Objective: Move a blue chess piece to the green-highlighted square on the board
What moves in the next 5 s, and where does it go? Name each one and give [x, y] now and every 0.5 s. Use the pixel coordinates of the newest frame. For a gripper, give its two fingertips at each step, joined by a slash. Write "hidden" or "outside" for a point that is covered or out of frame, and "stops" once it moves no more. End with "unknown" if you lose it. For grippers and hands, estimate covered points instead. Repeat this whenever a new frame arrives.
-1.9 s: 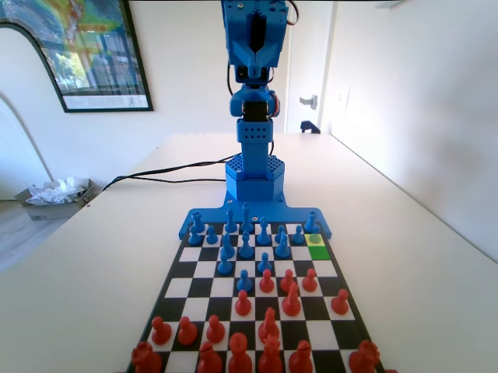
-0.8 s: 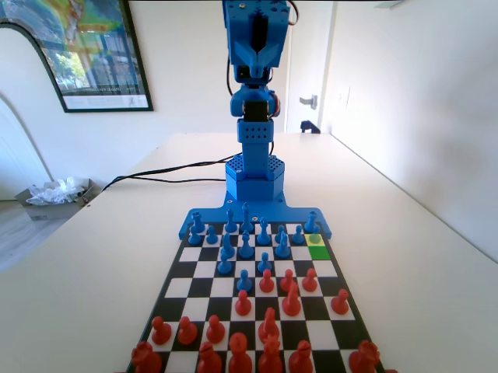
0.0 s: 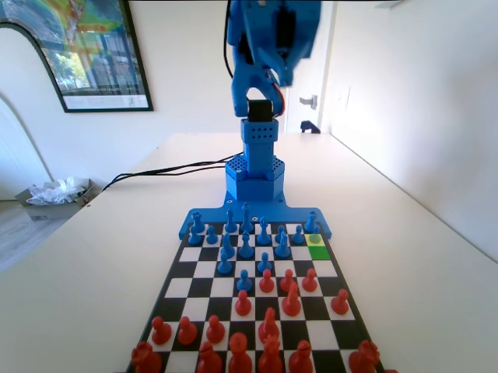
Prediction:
gripper: [293, 127]/[294, 127] [316, 179]/[316, 179] [319, 207]/[319, 208] [318, 224]/[319, 228] [316, 230]/[316, 235] [310, 234]/[311, 239] [316, 238]/[316, 244] [313, 239]/[314, 244] [314, 242]/[315, 248] [312, 242]/[312, 245] [316, 244]/[316, 245]

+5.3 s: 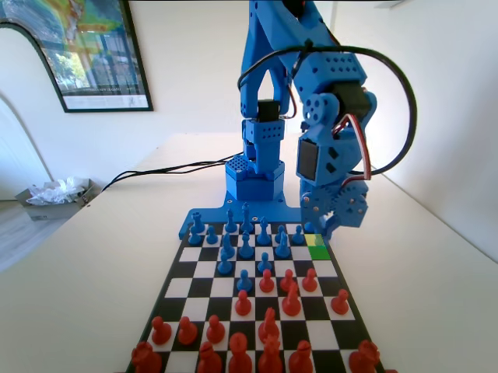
gripper: [320, 248]/[320, 250] [322, 254]/[322, 256] [323, 254]/[323, 256] [320, 255]/[320, 257] [317, 251]/[318, 259] [326, 213]/[326, 214] [292, 132]/[292, 132] [265, 113]/[265, 113] [260, 122]/[260, 121] [256, 106]/[256, 106] [257, 104]/[257, 103]

